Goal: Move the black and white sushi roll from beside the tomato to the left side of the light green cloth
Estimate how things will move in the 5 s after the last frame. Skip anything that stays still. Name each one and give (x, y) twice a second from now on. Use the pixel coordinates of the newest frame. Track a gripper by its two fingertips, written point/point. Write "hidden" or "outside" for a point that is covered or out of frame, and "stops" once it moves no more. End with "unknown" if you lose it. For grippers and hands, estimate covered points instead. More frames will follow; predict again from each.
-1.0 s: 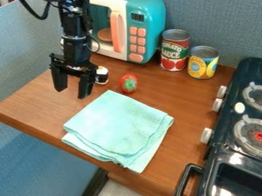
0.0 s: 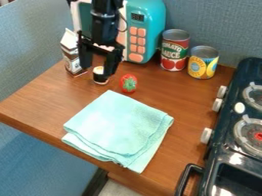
black and white sushi roll: (101, 75) (101, 75) (101, 75) (101, 75) (100, 76) (97, 80) (83, 93) (69, 105) (65, 108) (66, 108) (68, 108)
black robot gripper: (86, 68)/(108, 76) (85, 65)/(106, 73) (85, 66)/(106, 72) (86, 72)/(106, 78) (88, 79)/(106, 84) (88, 86)/(102, 89) (73, 98)/(88, 102) (58, 110)/(75, 116) (51, 114)/(71, 120) (46, 110)/(67, 114) (44, 98)/(65, 102)

